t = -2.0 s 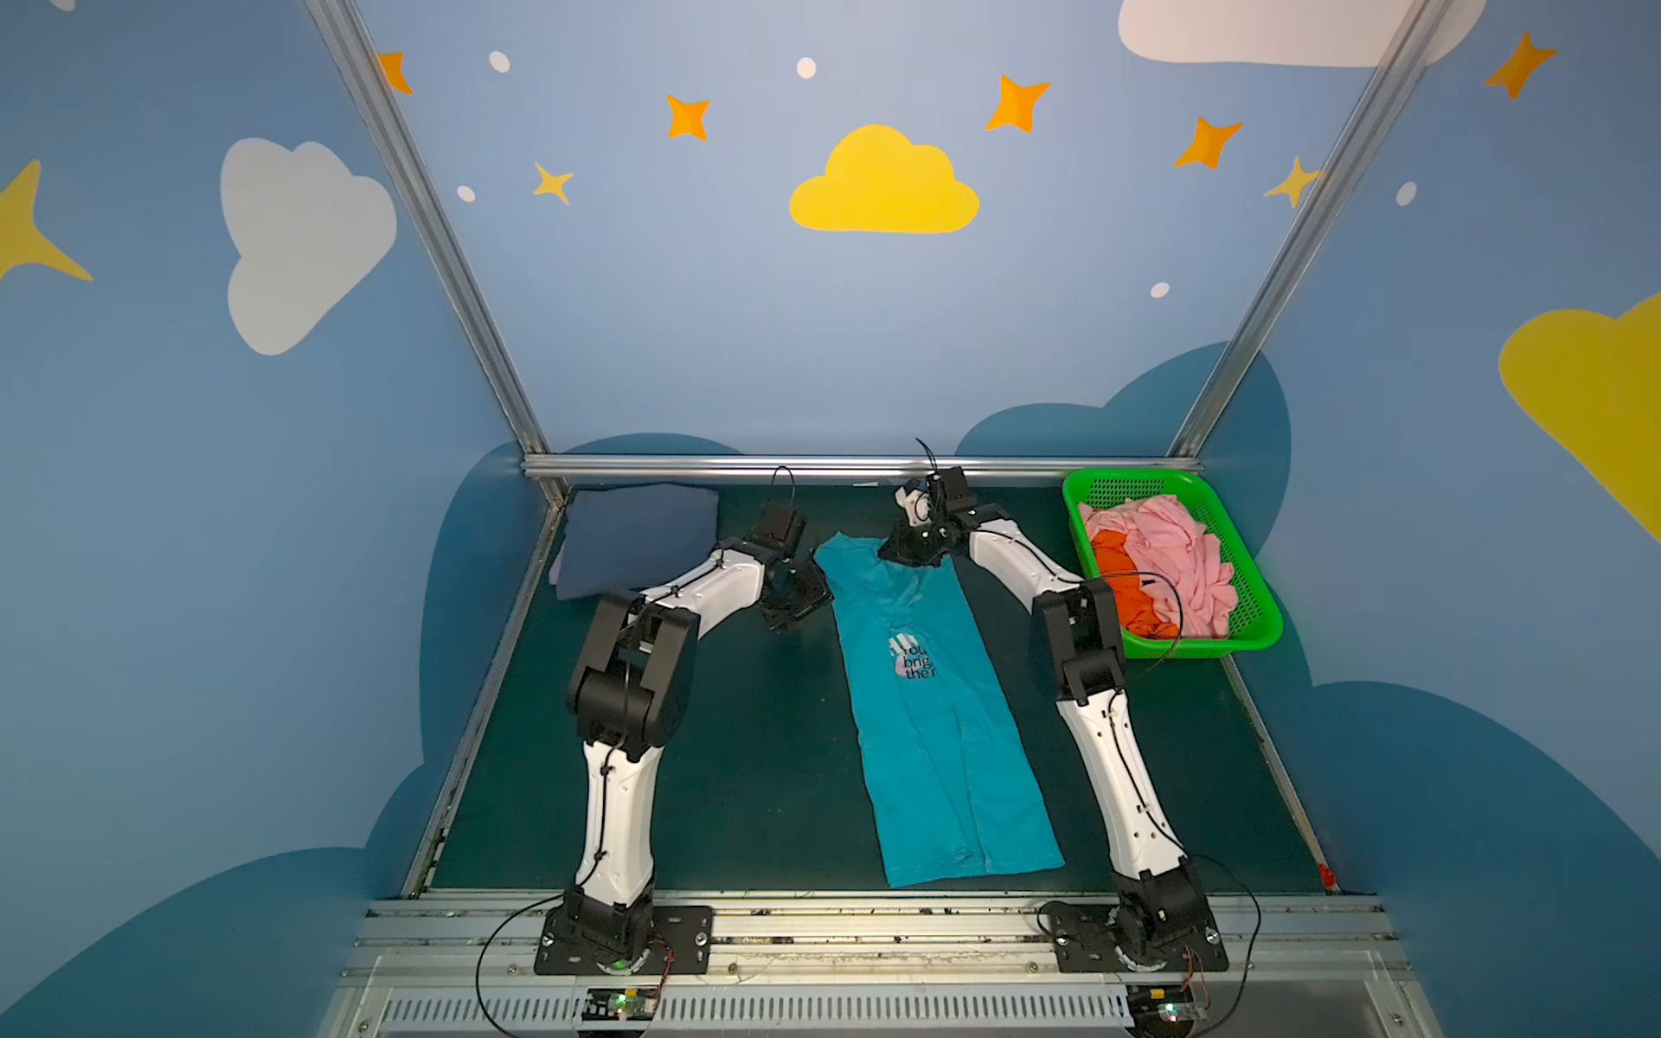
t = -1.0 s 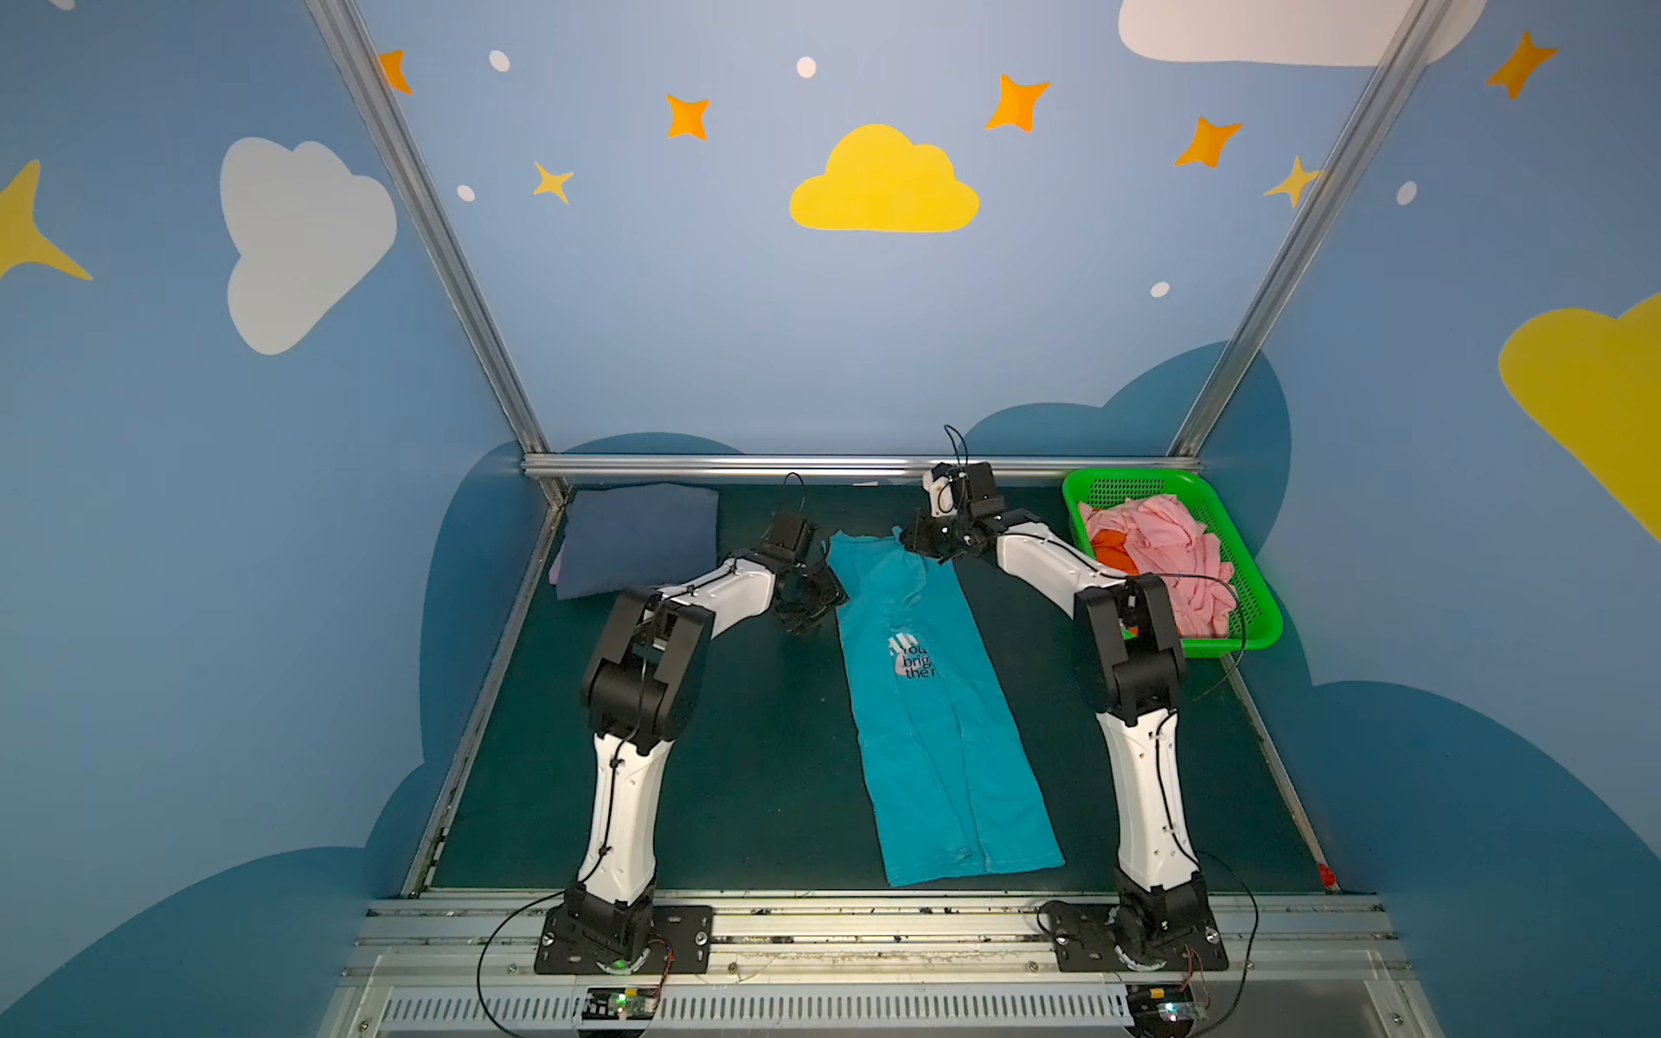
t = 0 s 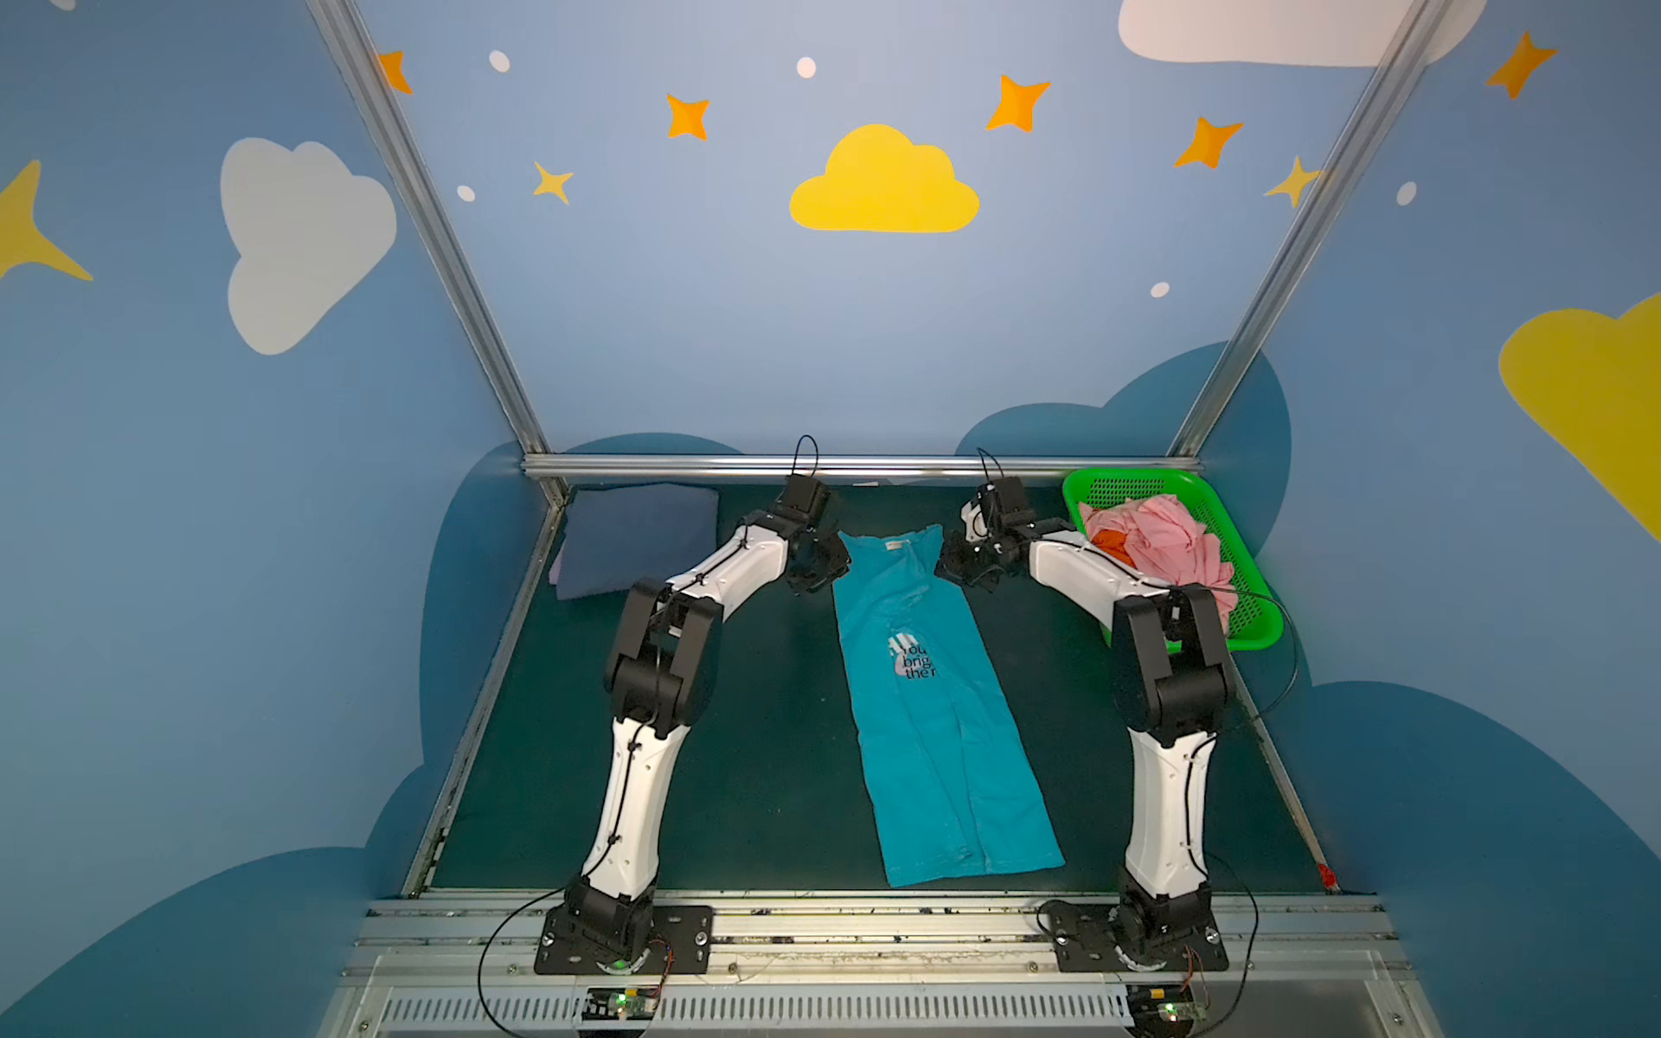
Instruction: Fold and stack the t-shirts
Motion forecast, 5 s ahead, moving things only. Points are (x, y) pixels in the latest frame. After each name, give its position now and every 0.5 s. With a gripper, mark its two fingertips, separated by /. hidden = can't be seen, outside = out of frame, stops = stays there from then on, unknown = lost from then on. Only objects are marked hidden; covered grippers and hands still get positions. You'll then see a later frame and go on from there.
teal t-shirt: (937, 719) (937, 719) (937, 719) (937, 719) (937, 719) (938, 721) (939, 723) (939, 724) (939, 724) (919, 723) (901, 723)
robot's left gripper: (833, 576)/(847, 569) (843, 591)/(858, 584) (843, 591)/(857, 584) (843, 591)/(857, 584) (843, 588)/(857, 581) (843, 587)/(856, 580) (826, 576)/(849, 569) (842, 782)/(877, 784) (895, 866)/(937, 873) (877, 866)/(878, 866) (811, 843)/(813, 842)
robot's right gripper: (935, 570)/(935, 570) (921, 595)/(934, 602) (910, 593)/(923, 600) (917, 599)/(917, 600) (930, 617)/(930, 617) (935, 628)/(935, 628) (976, 634)/(999, 644) (1031, 780)/(1067, 797) (1037, 839)/(1086, 855) (1023, 854)/(1072, 870) (974, 867)/(1021, 872)

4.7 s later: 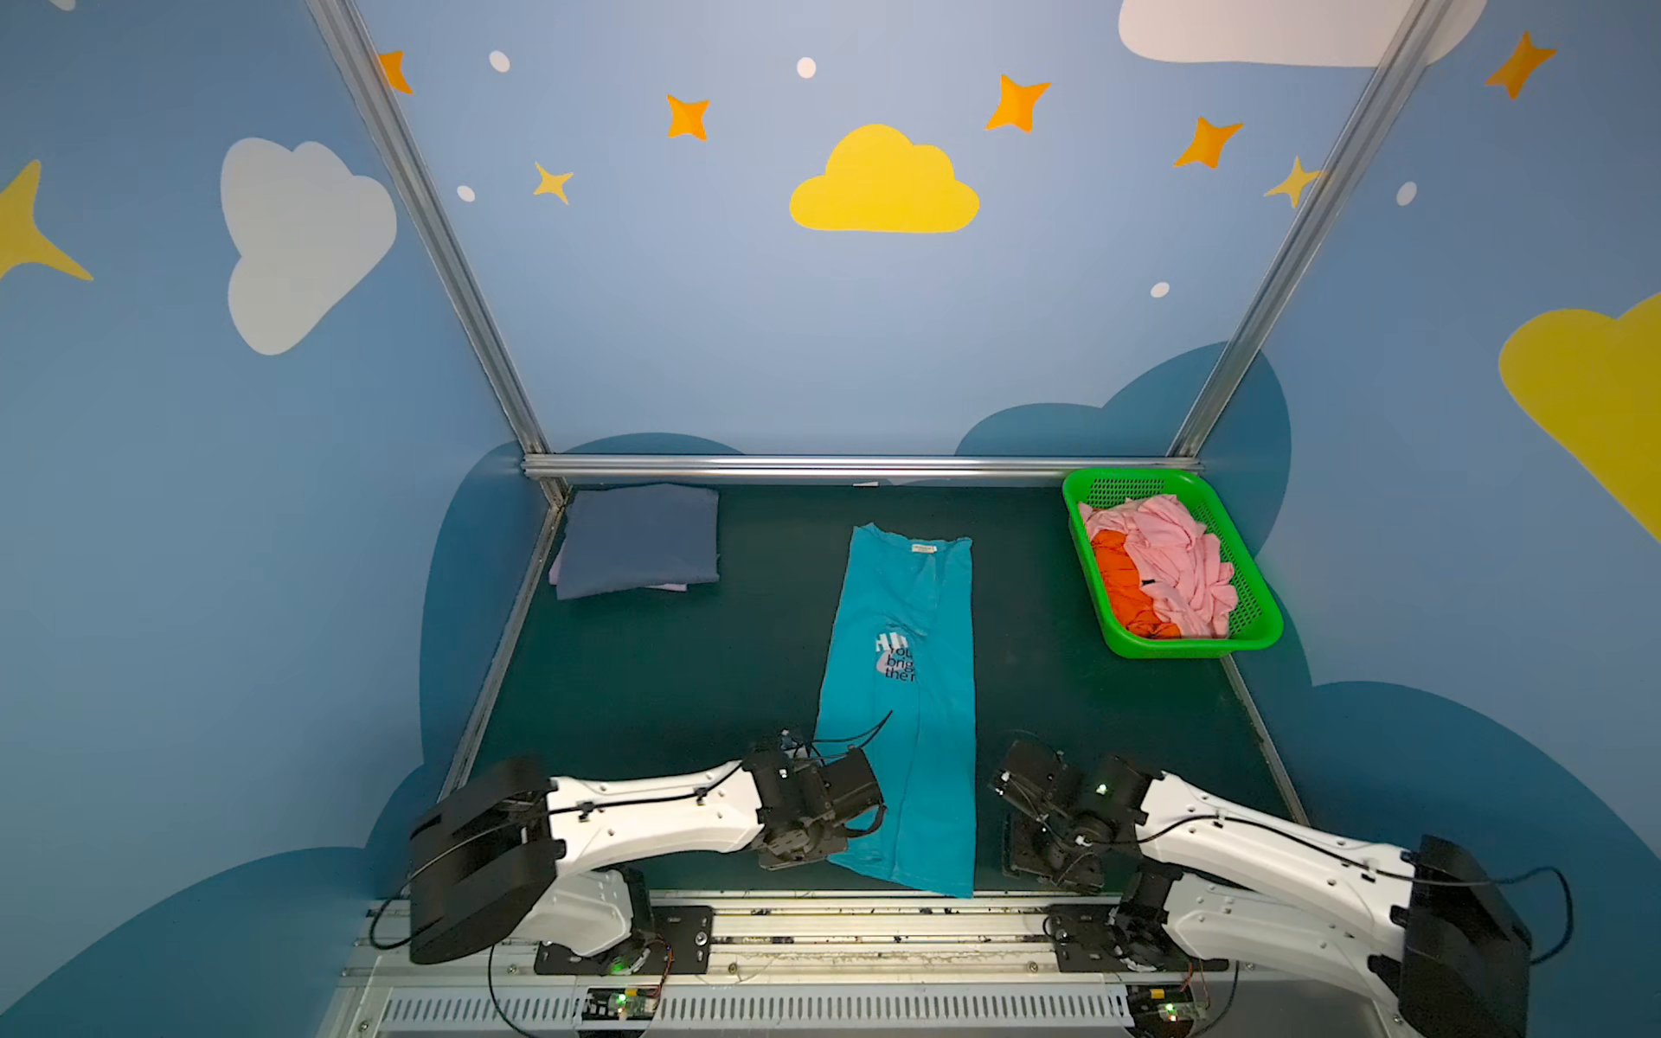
teal t-shirt: (901, 721) (901, 724) (900, 727) (899, 725) (905, 708) (915, 672) (916, 657) (916, 653) (916, 651) stops
robot's left gripper: (814, 842)/(815, 842) (814, 853)/(816, 853) (820, 868)/(823, 868) (828, 869)/(832, 869) (832, 829)/(838, 828) (858, 690)/(862, 690) (834, 693)/(867, 689) (832, 713)/(867, 709) (855, 692)/(855, 692) (856, 645)/(857, 645) (847, 611)/(854, 611)
robot's right gripper: (1008, 867)/(1056, 879) (944, 862)/(989, 863) (944, 885)/(989, 883) (967, 894)/(995, 893) (972, 820)/(972, 820) (978, 701)/(978, 701) (966, 645)/(966, 645) (956, 655)/(956, 655) (964, 653)/(964, 653) (970, 631)/(970, 631) (956, 599)/(964, 607)

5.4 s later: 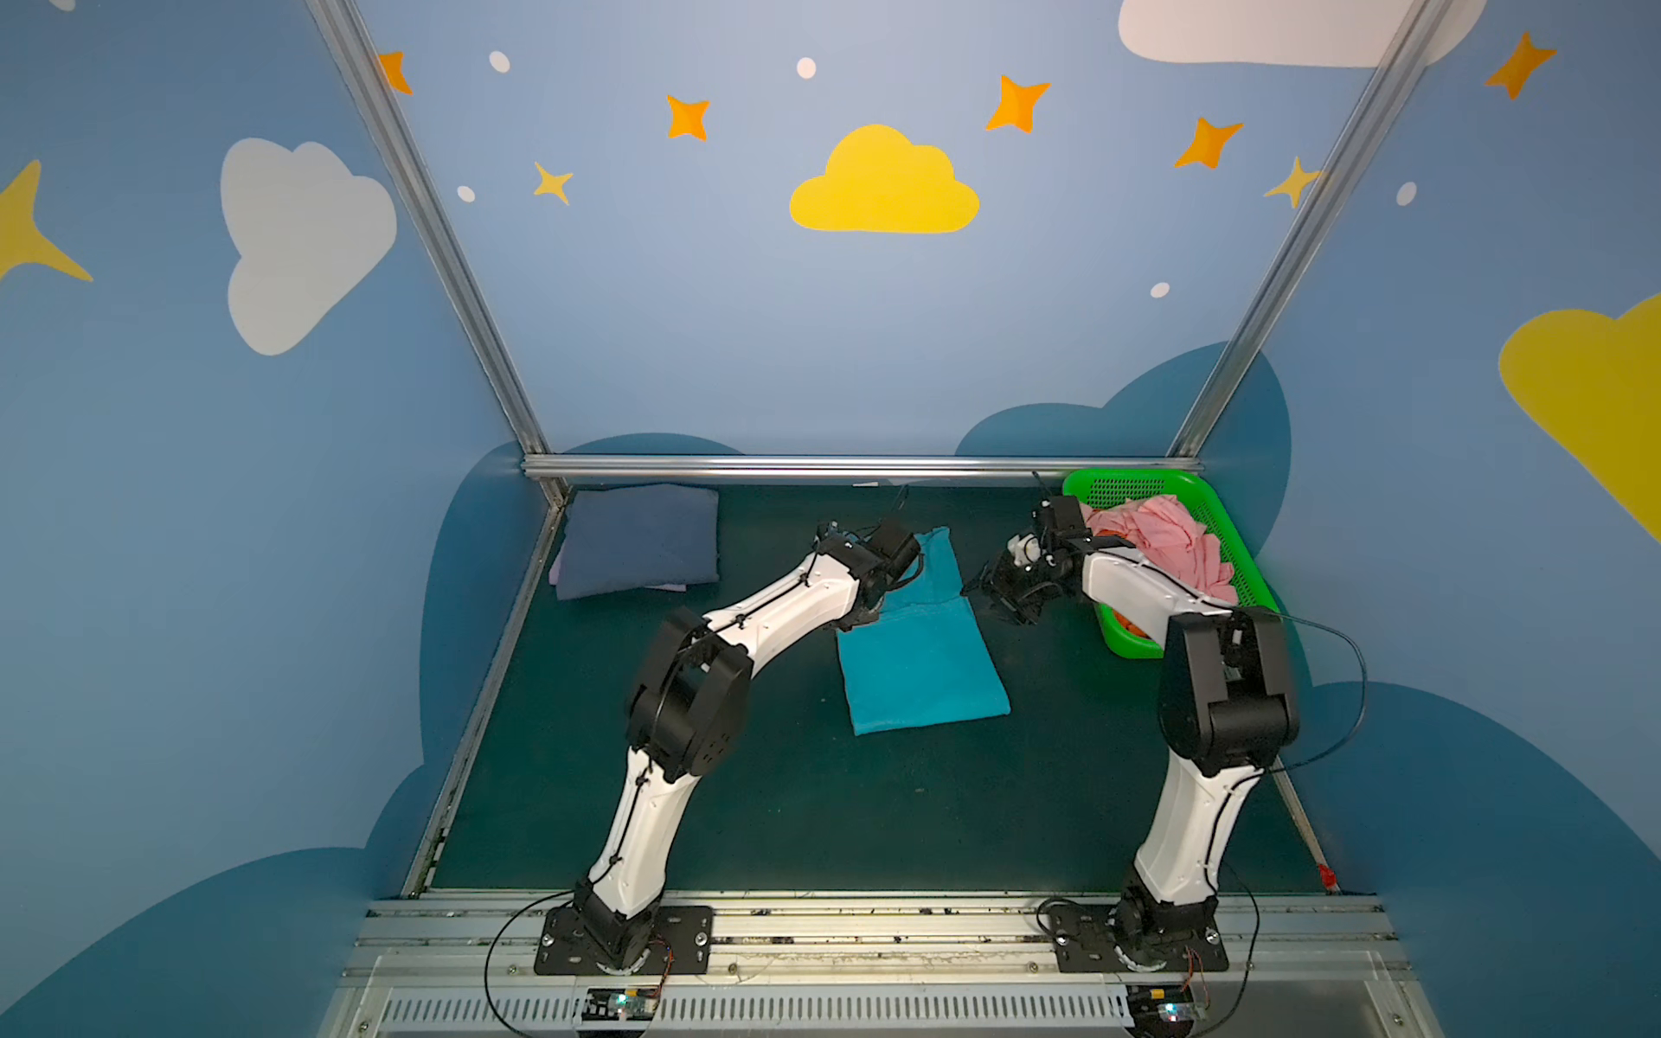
teal t-shirt: (916, 638) (916, 638) (915, 640) (914, 641) (911, 641) (916, 688) (941, 700) (938, 675) (944, 657) (941, 627) (937, 625)
robot's left gripper: (814, 608)/(840, 607) (859, 690)/(889, 691) (846, 748)/(877, 747) (835, 747)/(879, 743) (857, 725)/(858, 724) (842, 772)/(842, 772) (865, 731)/(865, 731) (865, 643)/(865, 643) (872, 596)/(872, 596) (859, 576)/(860, 576) (849, 606)/(882, 593)
robot's right gripper: (963, 591)/(981, 607) (978, 671)/(982, 673) (1009, 751)/(1020, 757) (997, 712)/(1031, 731) (1000, 709)/(1000, 710) (1014, 764)/(1014, 764) (1041, 771)/(1041, 771) (1036, 659)/(1036, 659) (1025, 605)/(1025, 605) (991, 569)/(1003, 578) (982, 578)/(1007, 595)

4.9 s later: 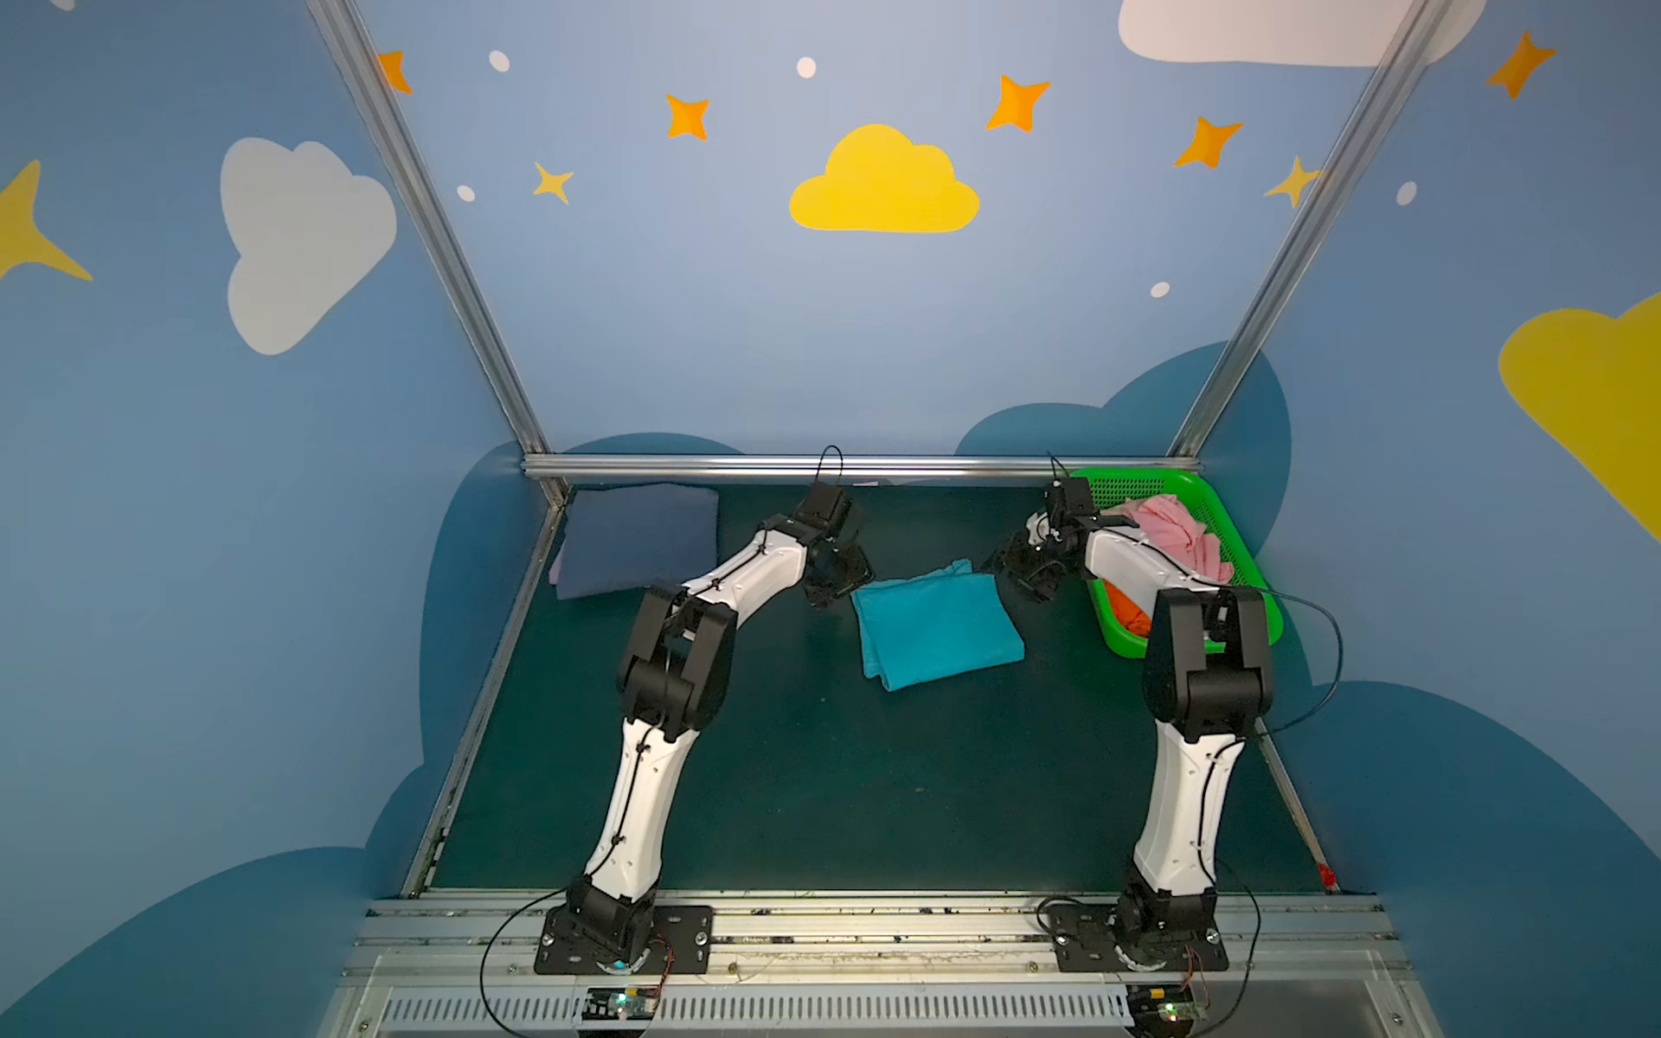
teal t-shirt: (937, 625) (936, 635) (931, 681) (929, 695) (929, 694) (931, 690) (934, 690) (934, 690) (932, 672) (940, 648) (928, 636)
robot's left gripper: (843, 593)/(874, 579) (866, 627)/(882, 621) (839, 714)/(851, 712) (853, 633)/(888, 628) (853, 629)/(883, 624) (875, 623)/(875, 623) (855, 622)/(883, 617) (874, 633)/(883, 631) (872, 603)/(873, 603) (865, 585)/(865, 585) (852, 584)/(853, 584)
robot's right gripper: (983, 568)/(1007, 586) (979, 610)/(984, 613) (987, 702)/(1007, 713) (1011, 673)/(1038, 689) (999, 669)/(1013, 679) (1006, 656)/(1006, 656) (1009, 649)/(1009, 649) (1008, 654)/(1008, 654) (1014, 641)/(1014, 641) (1021, 598)/(1021, 598) (997, 587)/(1001, 590)

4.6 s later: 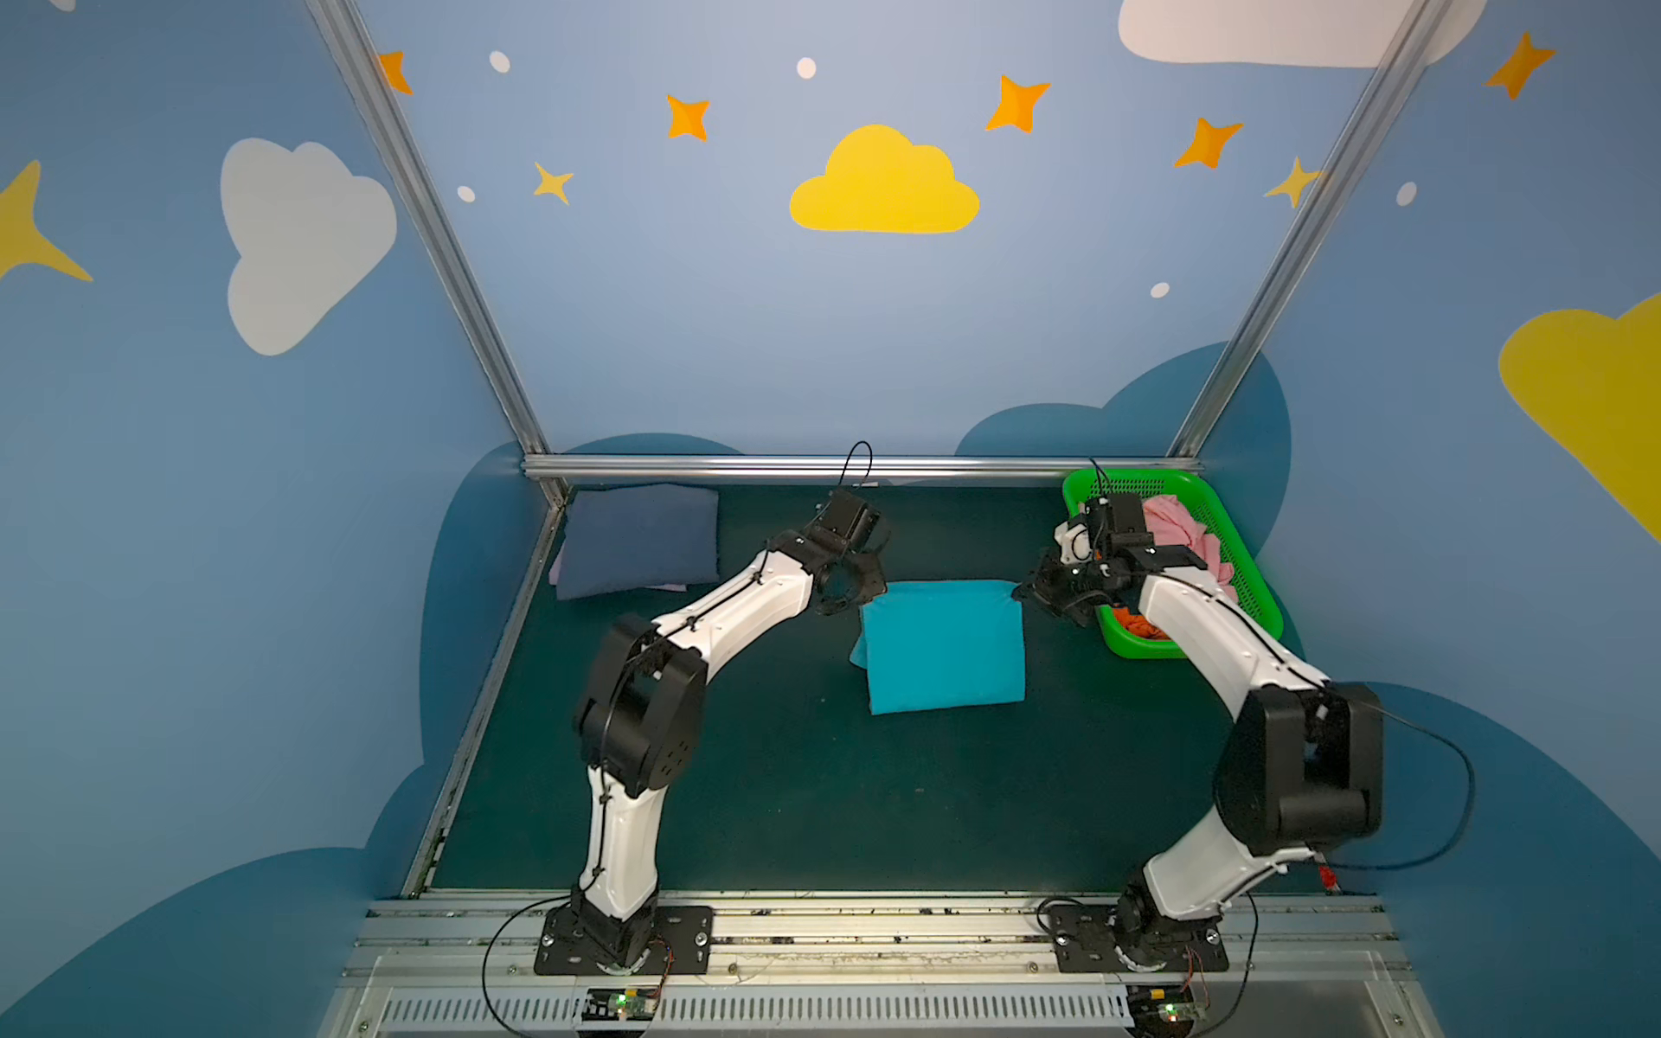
teal t-shirt: (942, 644) (925, 634) (914, 628) (914, 628) (914, 628) (914, 628) (914, 628) (910, 631) (904, 637) stops
robot's left gripper: (865, 586)/(865, 586) (849, 572)/(849, 572) (870, 571)/(893, 563) (865, 583)/(886, 577) (854, 605)/(884, 598) (826, 633)/(836, 631) (828, 621)/(847, 611) (838, 629)/(838, 629) (840, 653)/(840, 653) stops
robot's right gripper: (1016, 593)/(1016, 593) (999, 585)/(999, 585) (1013, 569)/(1014, 570) (990, 603)/(993, 605) (972, 610)/(988, 617) (952, 619)/(969, 622) (867, 634)/(900, 632) (847, 639)/(881, 637) (845, 651)/(882, 651) (837, 651)/(861, 651) (831, 653)/(855, 653)

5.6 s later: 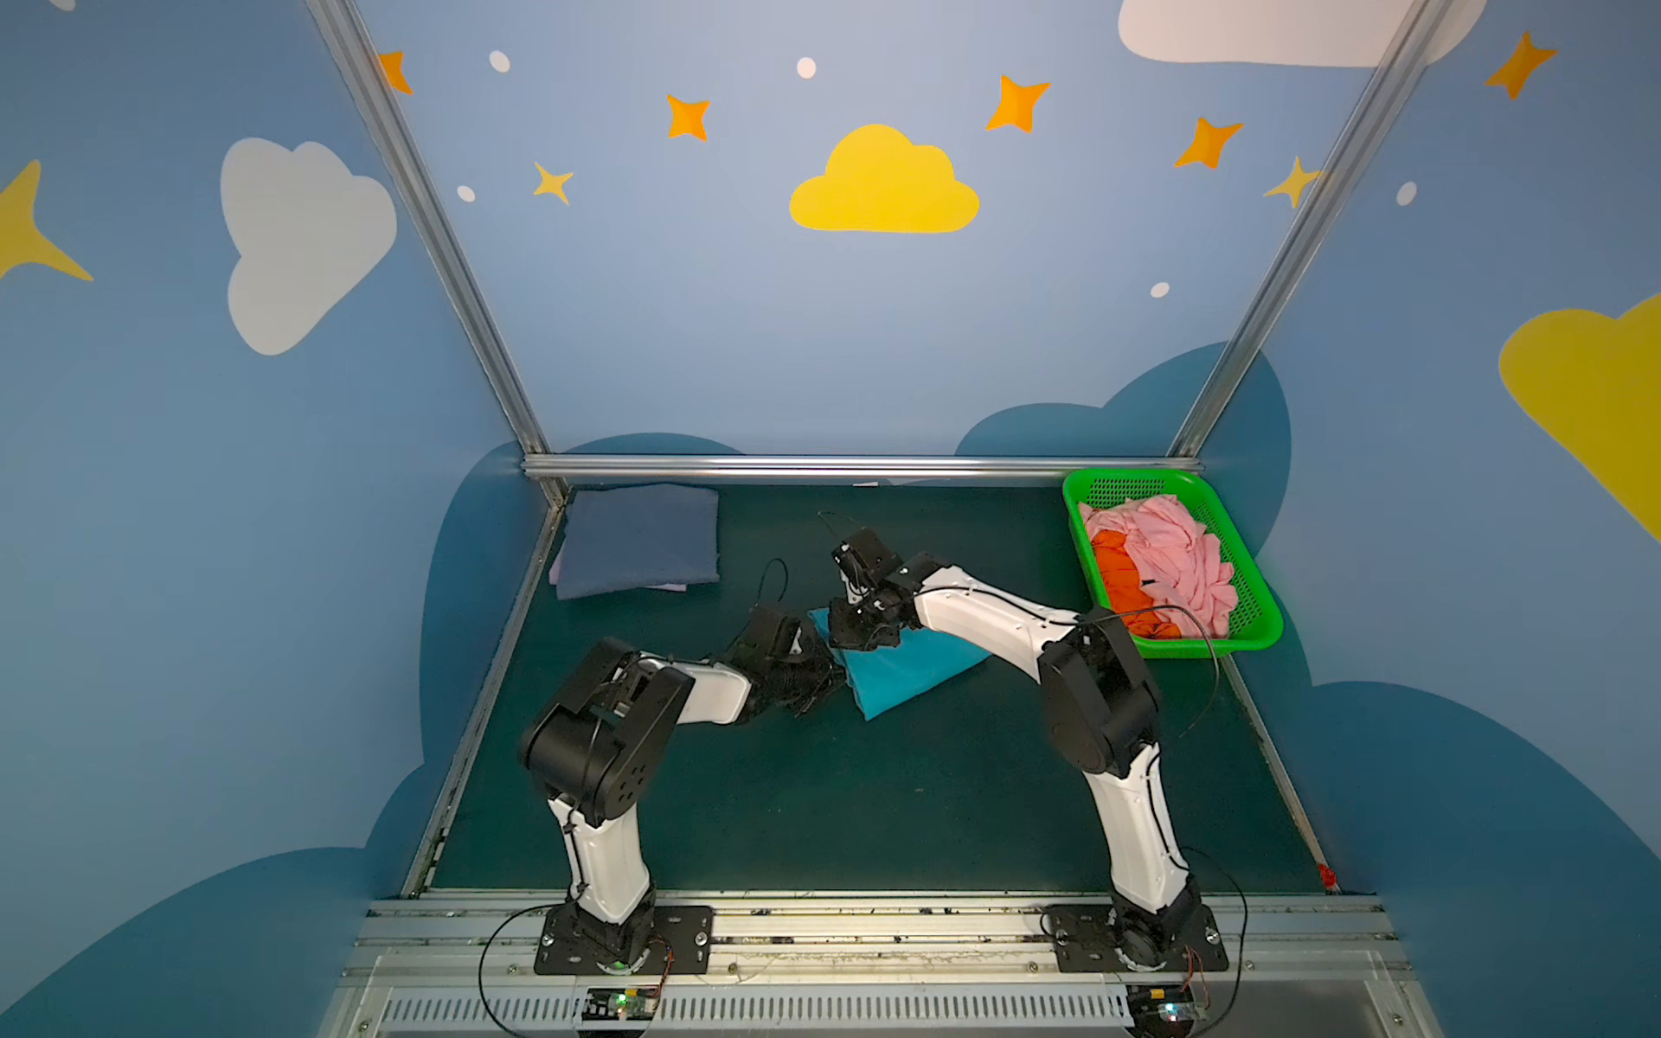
robot's left gripper: (852, 675)/(852, 675) (862, 688)/(862, 688) (862, 662)/(863, 662) (889, 695)/(890, 695) (883, 704)/(896, 694) (784, 672)/(803, 657) (829, 629)/(843, 620) (845, 641)/(855, 635) (841, 636)/(853, 628) (834, 657)/(875, 641) (839, 693)/(879, 676)
robot's right gripper: (839, 640)/(839, 640) (838, 629)/(838, 629) (845, 636)/(845, 636) (848, 639)/(848, 639) (851, 645)/(851, 645) (839, 683)/(854, 686) (884, 665)/(884, 665) (895, 709)/(895, 709) (904, 734)/(904, 734) (965, 657)/(970, 658) (967, 627)/(967, 627)

